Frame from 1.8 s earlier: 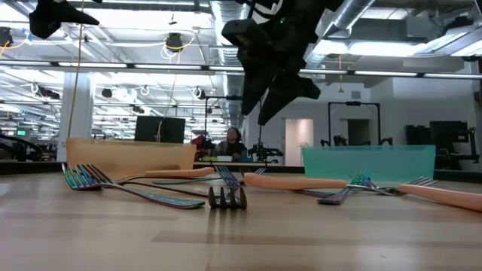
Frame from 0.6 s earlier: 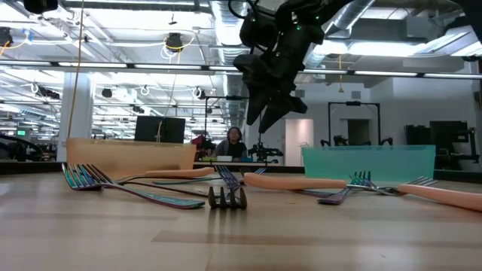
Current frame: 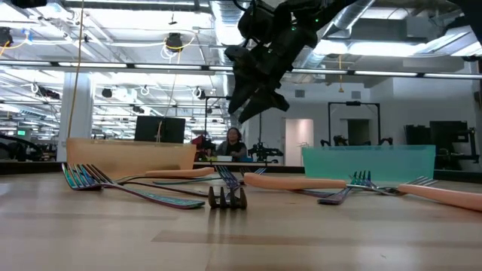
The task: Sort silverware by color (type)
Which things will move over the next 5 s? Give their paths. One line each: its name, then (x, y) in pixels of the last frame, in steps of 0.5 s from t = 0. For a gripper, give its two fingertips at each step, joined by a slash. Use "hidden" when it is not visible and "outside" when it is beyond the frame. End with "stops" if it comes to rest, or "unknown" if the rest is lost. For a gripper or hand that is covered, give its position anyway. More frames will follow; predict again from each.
robot's left gripper: outside outside (80, 6)/outside (84, 6)/outside (87, 15)/outside (87, 20)/(94, 2) stops
robot's right gripper: (228, 114)/(239, 122) (253, 128)/(259, 133) (257, 135)/(252, 136) (282, 146)/(281, 149) (318, 149)/(314, 152) (354, 189)/(334, 189) (309, 161)/(296, 157) (319, 117)/(304, 118) (350, 155)/(318, 152) (358, 187)/(322, 182) (351, 203)/(325, 199)

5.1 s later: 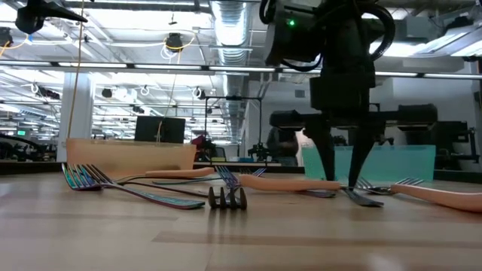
iridescent metal fork: (352, 191) (335, 189) (313, 163) (290, 138) (264, 114) (292, 110) (333, 105) (374, 100) (374, 125) (375, 150) hidden
orange-handled fork: (307, 185) (301, 183) (307, 168) (313, 154) (403, 201) stops
iridescent metal fork: (285, 186) (275, 185) (266, 183) (258, 181) stops
robot's right gripper: (349, 203)/(330, 200) (347, 203)/(345, 203) (325, 167)/(324, 167) (308, 142)/(308, 142) (283, 121)/(283, 121) (289, 111)/(289, 111) (327, 84)/(328, 85) (371, 101)/(372, 101) (373, 137)/(374, 137) (374, 157)/(375, 157) (377, 180)/(379, 180)

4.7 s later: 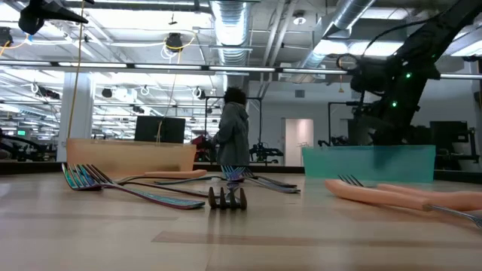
robot's right gripper: (376, 169)/(377, 169) (373, 179)/(375, 179) (358, 145)/(363, 146) (314, 47)/(319, 55) outside/(324, 4) outside outside outside outside outside outside

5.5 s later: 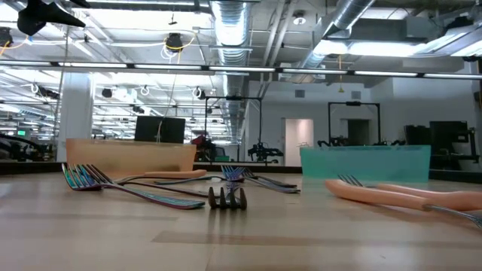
orange-handled fork: hidden hidden (464, 126) (398, 112) (289, 87) (222, 52) (152, 39) hidden hidden hidden hidden
robot's right gripper: outside outside outside (395, 131)/(393, 131) (252, 81)/(253, 82) (221, 38)/(222, 40) (172, 40)/(172, 42) outside outside outside outside

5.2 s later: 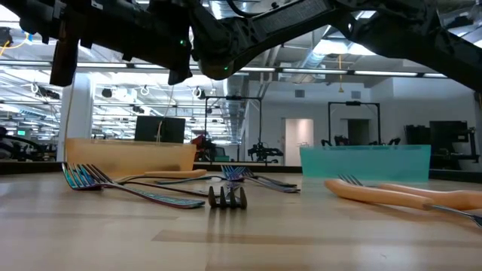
robot's right gripper: outside outside outside outside outside outside outside outside outside outside (232, 42)/(234, 51)

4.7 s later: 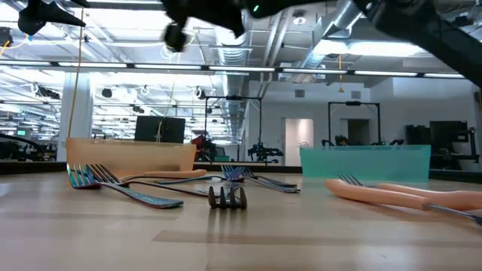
dark metal fork: (265, 179) (265, 179) (265, 179) (265, 179) (265, 179) (267, 180) (270, 179) (254, 156) (228, 114) (202, 68) (173, 35)
robot's right gripper: outside (268, 67)/(272, 71) (295, 119)/(303, 121) (256, 150)/(273, 159) (252, 182)/(268, 186) (265, 189)/(269, 190) (264, 187)/(265, 188) (251, 160)/(252, 160) (208, 103)/(209, 104) (186, 33)/(187, 33) (171, 23)/(172, 24)

